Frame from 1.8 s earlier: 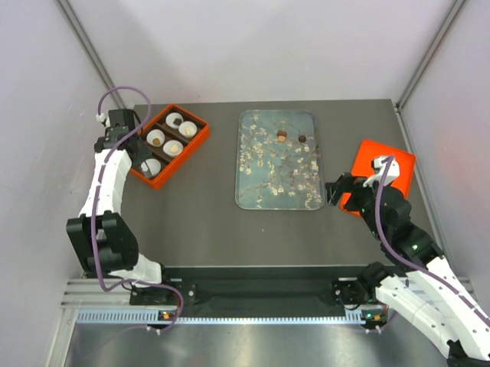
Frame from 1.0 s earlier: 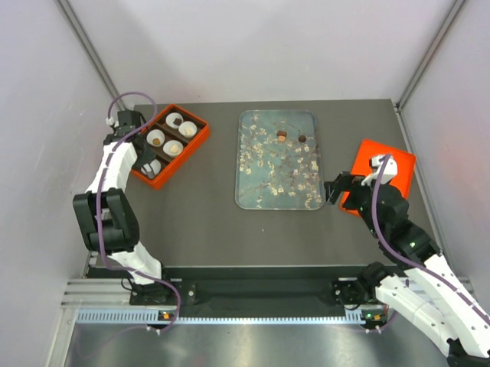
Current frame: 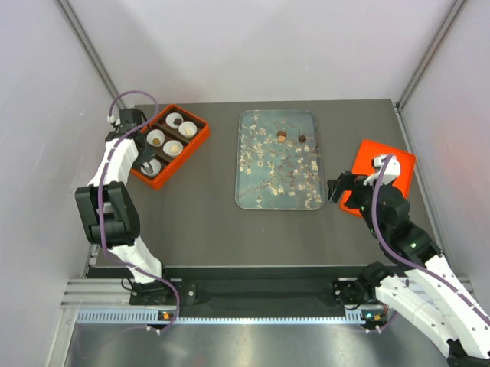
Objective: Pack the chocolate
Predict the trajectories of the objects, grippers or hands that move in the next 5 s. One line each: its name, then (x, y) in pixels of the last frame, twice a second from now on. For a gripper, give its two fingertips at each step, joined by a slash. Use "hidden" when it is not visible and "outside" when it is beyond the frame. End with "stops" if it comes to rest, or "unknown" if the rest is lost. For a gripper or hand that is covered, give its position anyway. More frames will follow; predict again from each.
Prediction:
metal tongs: (145, 158) (145, 156) (150, 144) (210, 146) (261, 148) (264, 150) (267, 153) (268, 155) (267, 158) (264, 158) (261, 158)
robot's left gripper: (138, 166)/(147, 161) (137, 164)/(147, 159) (153, 143)/(164, 138) (234, 144)/(245, 145) (260, 146)/(270, 149) (266, 153)/(276, 155) (266, 154)/(276, 156) (265, 156)/(274, 158) (263, 159)/(271, 161) (258, 160)/(266, 161) (256, 161)/(264, 163)

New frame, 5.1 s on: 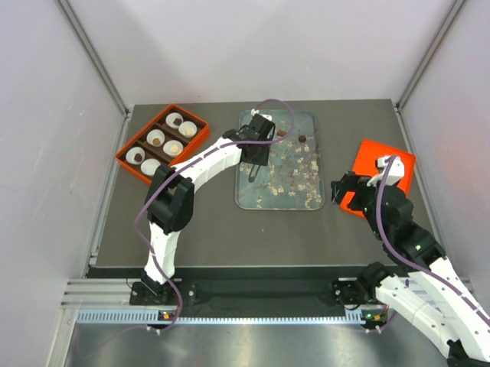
metal tongs: (261, 158) (260, 159) (260, 160) (260, 158) (260, 158) (226, 146) (186, 151) (161, 166) (155, 171) stops
robot's left gripper: (256, 161)/(264, 163) (255, 163)/(263, 164) (255, 163)/(263, 164) (254, 163)/(263, 164) (254, 162)/(262, 164) (237, 155)/(245, 155) (178, 154)/(186, 151) (156, 175)/(164, 172) (153, 178)/(161, 175) stops

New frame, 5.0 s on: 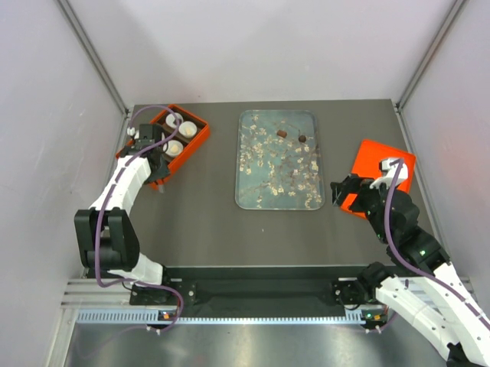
metal tongs: (157, 173) (157, 173) (171, 157) (200, 175) (205, 192) (208, 199) stops
robot's left gripper: (152, 181)/(162, 178) (151, 181)/(162, 177) (168, 156)/(179, 153) (196, 183)/(207, 180) (198, 197)/(213, 194) (199, 205)/(216, 202) (196, 204)/(221, 202) (199, 188)/(225, 185) (197, 189)/(222, 188) (200, 189)/(224, 192) (197, 190)/(222, 193)
robot's right gripper: (333, 182)/(362, 184) (333, 182)/(362, 184) (330, 183)/(359, 185) (331, 183)/(360, 186) (331, 183)/(360, 185) (331, 183)/(360, 185) (329, 183)/(358, 186) (324, 178)/(353, 183) (334, 166)/(363, 173) (357, 168)/(368, 172) (351, 171)/(358, 174)

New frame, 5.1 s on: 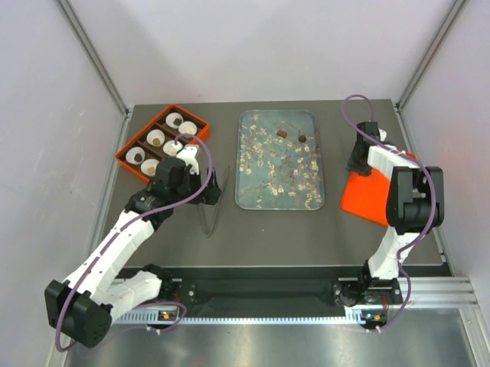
orange box lid: (377, 183) (377, 181) (374, 168) (360, 143) (324, 107) (306, 93) (298, 92) (296, 90) (297, 93) stops
robot's left gripper: (196, 189)/(221, 192) (195, 187)/(219, 190) (199, 184)/(222, 188) (228, 174)/(244, 174) (245, 129)/(248, 126) (273, 105)/(268, 97) (291, 97)/(283, 89) (293, 97)/(285, 89) (300, 95)/(290, 86) (300, 98)/(291, 88) (300, 92)/(290, 83)
robot's right gripper: (352, 171)/(359, 174) (353, 172)/(353, 172) (363, 145)/(363, 145) (349, 134)/(349, 134) (323, 105)/(323, 105) (308, 92)/(308, 92) (298, 94)/(298, 94) (296, 90)/(296, 90) (294, 95)/(294, 95) (294, 95)/(294, 95) (299, 93)/(299, 93)

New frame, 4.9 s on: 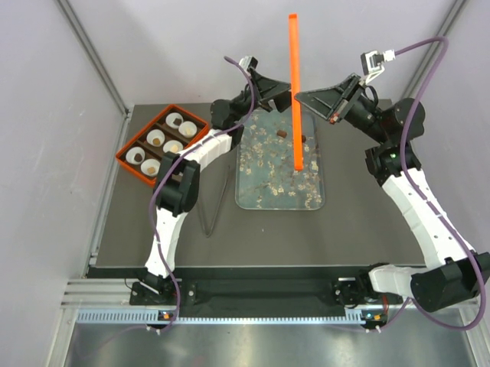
orange box lid: (296, 93) (308, 96) (308, 102) (308, 109) (304, 122) (296, 142) (288, 161) (288, 161) (289, 161) (287, 159) (282, 153)
robot's left gripper: (300, 94)/(290, 84) (299, 93)/(290, 83) (293, 97)/(290, 91) (286, 98)/(283, 91) (280, 100)/(277, 94) (302, 133)/(300, 127) (293, 130)/(291, 124) (292, 126)/(290, 120) (292, 128)/(290, 121) (289, 123)/(287, 116) (248, 98)/(245, 90)
robot's right gripper: (296, 93)/(296, 93) (321, 95)/(321, 95) (325, 105)/(325, 105) (332, 114)/(333, 115) (331, 130)/(333, 131) (324, 139)/(326, 141) (324, 141)/(329, 145) (326, 136)/(335, 141) (317, 148)/(323, 148) (307, 152)/(307, 152) (307, 137)/(306, 137)

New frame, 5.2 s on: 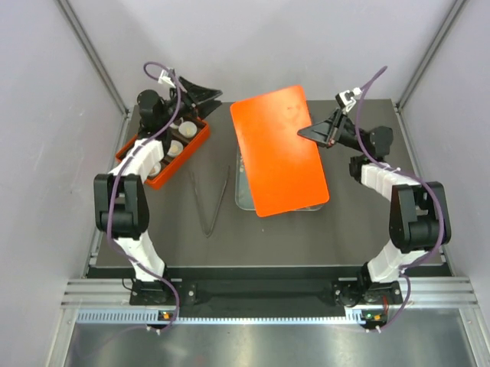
orange box lid: (279, 151) (261, 129) (235, 124) (227, 124) (226, 124) (226, 128) (220, 127) (192, 122) (176, 122) (174, 127) (172, 131)
robot's left gripper: (221, 101)/(221, 91) (178, 124)/(193, 111) (195, 131)/(200, 122) (192, 136)/(201, 127) (201, 134)/(202, 130) (203, 128)/(204, 125) (196, 123)/(200, 117) (140, 116)/(152, 104) (143, 130)/(157, 118) (143, 135)/(157, 124) (136, 154)/(149, 142)
robot's right gripper: (298, 131)/(297, 131) (270, 105)/(270, 105) (245, 97)/(245, 99) (239, 99)/(239, 101) (236, 98)/(235, 99) (240, 122)/(241, 125) (240, 130)/(240, 131) (207, 120)/(207, 121) (176, 134)/(177, 135) stops

